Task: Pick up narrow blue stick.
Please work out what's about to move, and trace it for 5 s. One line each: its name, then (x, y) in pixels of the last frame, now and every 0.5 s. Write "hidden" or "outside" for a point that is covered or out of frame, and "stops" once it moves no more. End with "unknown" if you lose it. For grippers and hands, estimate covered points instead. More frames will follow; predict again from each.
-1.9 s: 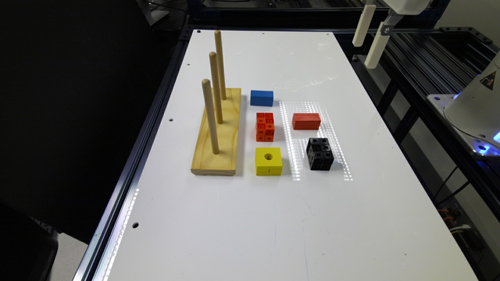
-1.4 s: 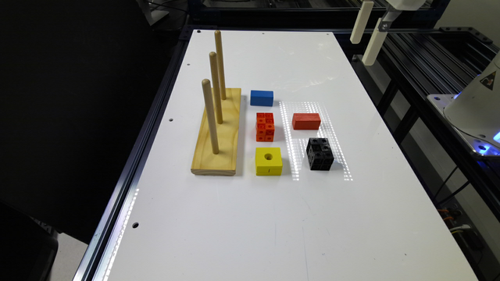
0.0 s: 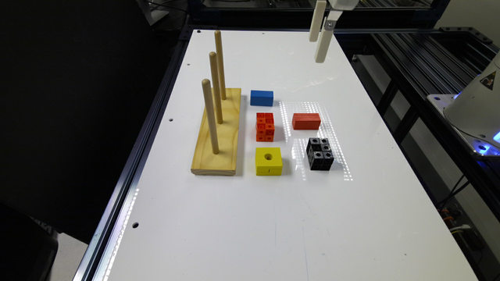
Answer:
gripper: (316, 41) (301, 39) (286, 37) (283, 51) (280, 63) (275, 67) (272, 67) (267, 76) (260, 78) (260, 79) (261, 83)

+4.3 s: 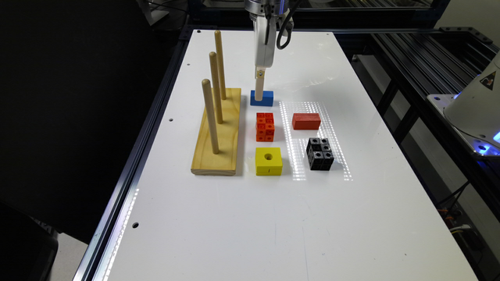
blue rectangular block: (262, 98) (262, 98) (262, 98) (262, 98) (262, 97) (262, 93) (262, 85) (262, 79) (262, 71) (277, 68) (285, 60)
gripper: (260, 79) (261, 82) (262, 85) (261, 92) (261, 92) (260, 85) (262, 78) (261, 74) (262, 67) (278, 65) (287, 52)

